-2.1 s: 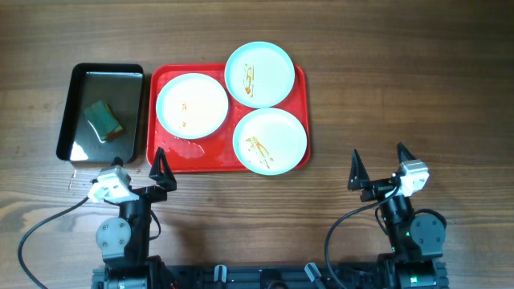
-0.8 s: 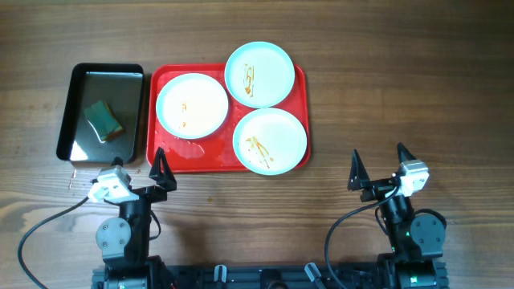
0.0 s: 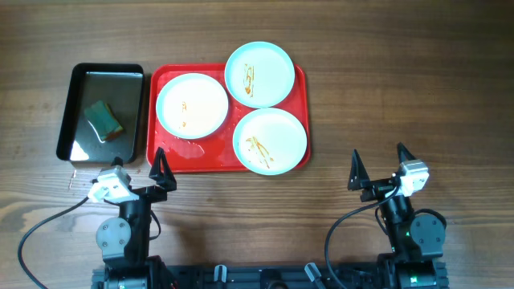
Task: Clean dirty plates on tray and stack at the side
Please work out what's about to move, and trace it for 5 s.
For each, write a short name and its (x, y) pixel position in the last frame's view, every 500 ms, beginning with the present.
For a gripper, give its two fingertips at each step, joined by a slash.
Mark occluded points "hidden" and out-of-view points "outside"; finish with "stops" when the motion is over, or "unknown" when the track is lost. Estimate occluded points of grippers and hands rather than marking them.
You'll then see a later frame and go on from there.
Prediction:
green and yellow sponge: (104, 121) (104, 121) (104, 121) hidden hidden (104, 121) (104, 122) (111, 128) (112, 126) (119, 113) (136, 98)
robot's left gripper: (120, 157)/(157, 147) (120, 157)/(157, 147) (114, 145)/(155, 136) (112, 115)/(151, 96) (130, 118)/(165, 99) (76, 133)/(106, 107) (88, 123)/(112, 105) (99, 134)/(119, 119) (110, 125)/(110, 125) (107, 100)/(108, 100) (140, 90)/(140, 90)
robot's right gripper: (355, 151)/(397, 144) (361, 148)/(405, 144) (382, 139)/(433, 135) (363, 70)/(410, 62) (313, 80)/(342, 73) (285, 64)/(317, 61) (276, 63)/(304, 63) (278, 63)/(304, 63) (280, 65)/(303, 65) (238, 85)/(254, 84) (219, 106)/(230, 107)

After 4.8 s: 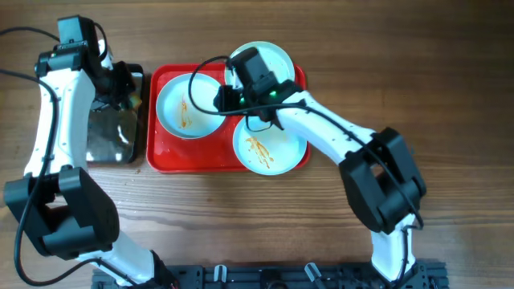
green and yellow sponge: (129, 100) (144, 95) (164, 107) (188, 127) (181, 122) (196, 105) (186, 110) (175, 114) (201, 125) (208, 124) (209, 120)
pale blue plate with small sauce stain: (192, 105) (192, 105) (189, 112) (187, 115) (187, 112) (191, 109) (191, 111) (190, 113) (188, 120) (188, 117) (190, 112)
robot's left gripper: (127, 95)/(127, 95) (144, 87)/(145, 86) (165, 92)/(166, 92) (198, 130)/(198, 129) (167, 125)/(167, 125) (194, 98)/(194, 98) (195, 125)/(195, 125) (178, 111)/(178, 111) (188, 139)/(188, 139) (198, 104)/(199, 104) (188, 132)/(189, 132)
robot's right gripper: (215, 102)/(227, 102) (221, 109)/(230, 110) (222, 113)/(222, 113) (221, 113)/(222, 113) (220, 113)/(220, 113) (225, 109)/(225, 109) (224, 109)/(225, 109) (224, 109)/(224, 109) (220, 111)/(220, 112) (224, 108)/(224, 108) (224, 108)/(225, 108)

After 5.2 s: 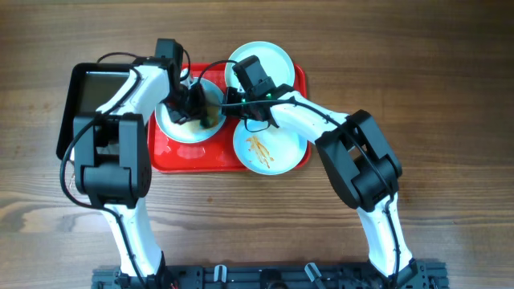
green and yellow sponge: (209, 118) (196, 128) (179, 100) (130, 68) (129, 69) (128, 70) (138, 73) (157, 77) (161, 77) stops
pale blue plate with small sauce stain: (190, 110) (190, 112) (192, 113) (197, 108) (204, 94) (211, 79) (239, 75) (307, 80) (354, 100) stops
robot's left gripper: (205, 116)/(205, 116) (174, 133)/(174, 133) (204, 112)/(204, 112) (124, 66)/(125, 66) (124, 68)/(124, 68) (124, 68)/(124, 68) (124, 69)/(124, 69) (159, 71)/(159, 71) stops
robot's right gripper: (224, 108)/(225, 108) (224, 108)/(225, 108) (225, 109)/(225, 109) (233, 110)/(233, 110) (241, 91)/(242, 90) (232, 63)/(232, 63) (216, 99)/(216, 99) (388, 71)/(388, 71) (380, 119)/(387, 124) (305, 118)/(316, 119) (294, 137)/(304, 135)

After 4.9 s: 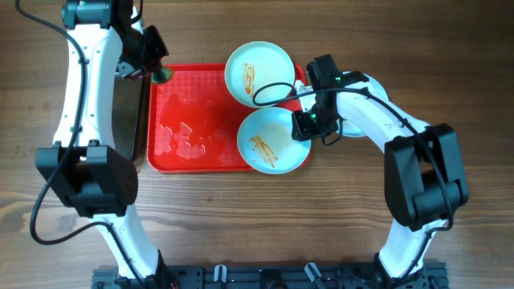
green and yellow sponge: (161, 75) (161, 75) (161, 75) (161, 75) (171, 82) (184, 92) (171, 94) (175, 99) (179, 105) (181, 107) (191, 122)
pale blue plate with branching sauce streak: (274, 140) (274, 140) (250, 135) (226, 130) (221, 129) (221, 129) (218, 130) (214, 130) (210, 129) (206, 127) (205, 122)
robot's left gripper: (158, 68)/(158, 68) (158, 68)/(158, 68) (158, 68)/(158, 68) (157, 68)/(157, 68) (172, 86)/(172, 86) (179, 86)/(179, 86) (165, 89)/(166, 89) (172, 95)/(172, 95) (173, 96)/(173, 96) (175, 99)/(175, 99) (193, 126)/(193, 126)
robot's right gripper: (294, 137)/(304, 135) (302, 131)/(313, 128) (308, 137)/(308, 137) (254, 118)/(254, 118) (254, 114)/(276, 115) (252, 122)/(272, 121) (248, 129)/(253, 129) (237, 120)/(254, 123) (244, 123)/(244, 123) (239, 126)/(239, 126) (238, 124)/(239, 124)

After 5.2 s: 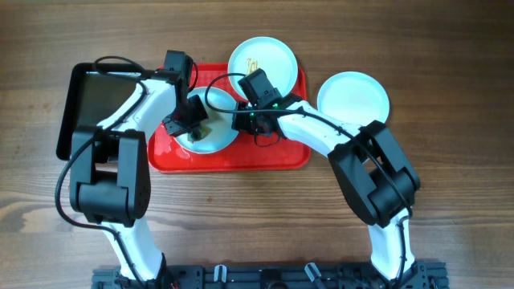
green and yellow sponge: (198, 132) (189, 132) (200, 131) (204, 124) (196, 143) (199, 131) (201, 129) (198, 140) (198, 133) (200, 135) (197, 132)
robot's left gripper: (195, 128)/(195, 128) (188, 127)/(188, 127) (198, 142)/(198, 141) (206, 117)/(206, 117) (189, 141)/(189, 141) (213, 119)/(214, 119) (181, 130)/(181, 130) (208, 129)/(208, 128) (188, 134)/(188, 134) (206, 127)/(206, 127) (183, 134)/(183, 134)

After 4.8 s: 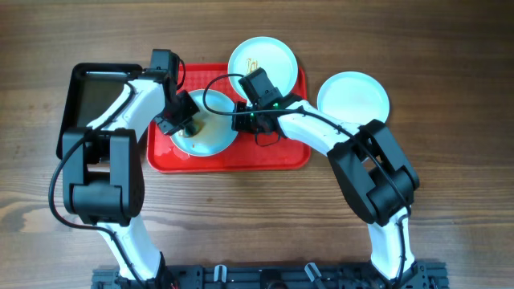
green and yellow sponge: (190, 128) (208, 138) (186, 103) (168, 108) (158, 111) (158, 109) (158, 109) (158, 109) (158, 109) (159, 113) (190, 129)
pale blue plate with branching sauce streak: (203, 123) (202, 126) (202, 124) (205, 128) (204, 131) (208, 124) (228, 104) (242, 89) (234, 90) (217, 117) (211, 120)
robot's left gripper: (186, 124)/(187, 124) (208, 133)/(208, 133) (185, 98)/(185, 98) (152, 101)/(152, 101) (152, 103)/(152, 103) (152, 103)/(152, 103) (152, 103)/(152, 103) (152, 103)/(152, 103) (152, 103)/(152, 103) (152, 104)/(153, 103) (189, 126)/(190, 126)
robot's right gripper: (237, 124)/(237, 124) (236, 125)/(236, 125) (237, 125)/(238, 126) (239, 127)/(240, 127) (236, 116)/(239, 116) (230, 128)/(231, 128) (262, 109)/(262, 109) (282, 86)/(283, 86) (272, 88)/(272, 88) (254, 111)/(254, 111) (243, 114)/(244, 114)

